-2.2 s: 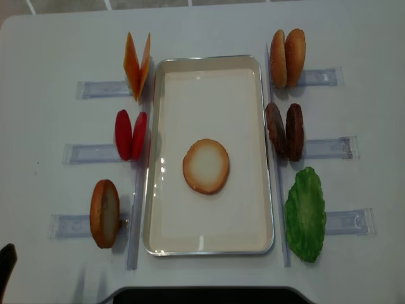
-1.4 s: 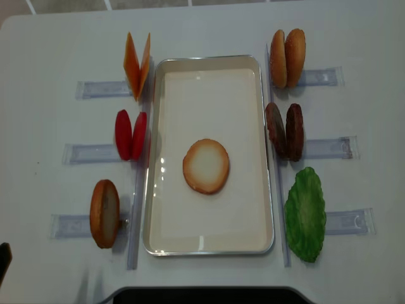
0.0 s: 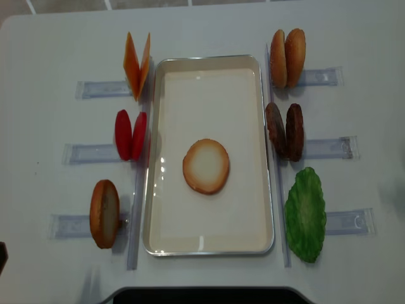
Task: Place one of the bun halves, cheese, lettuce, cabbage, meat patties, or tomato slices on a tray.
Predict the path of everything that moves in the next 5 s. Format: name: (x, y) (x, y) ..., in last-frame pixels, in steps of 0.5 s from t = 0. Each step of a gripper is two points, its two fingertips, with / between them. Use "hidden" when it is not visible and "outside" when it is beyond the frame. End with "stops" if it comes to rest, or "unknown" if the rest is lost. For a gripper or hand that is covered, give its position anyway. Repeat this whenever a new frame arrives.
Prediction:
green lettuce leaf: (308, 212) (308, 212) (308, 212) (308, 212) (308, 212) (308, 212) (307, 206) (302, 173) (298, 140) (242, 137) (204, 140)
right black gripper: outside (351, 174)/(385, 177) (322, 201)/(356, 204) (308, 204)/(338, 206) (305, 203)/(330, 205) (307, 208)/(328, 208) (315, 203)/(321, 202) (310, 166)/(315, 166) (304, 130)/(310, 129) (252, 127)/(258, 126) (214, 131)/(218, 130)

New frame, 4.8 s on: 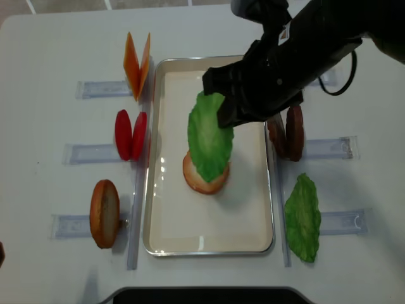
green lettuce leaf: (210, 135) (198, 145) (188, 153) (189, 153) (189, 154) (191, 157) (192, 158) (192, 158) (196, 163) (201, 169) (203, 171)
right black gripper: (221, 126)/(226, 125) (206, 136)/(210, 136) (194, 144)/(199, 144) (194, 145)/(199, 144) (195, 145)/(199, 145) (196, 148)/(200, 147) (197, 148)/(201, 147) (198, 149)/(203, 148) (201, 137)/(216, 134) (205, 123)/(230, 116) (228, 103)/(260, 92)

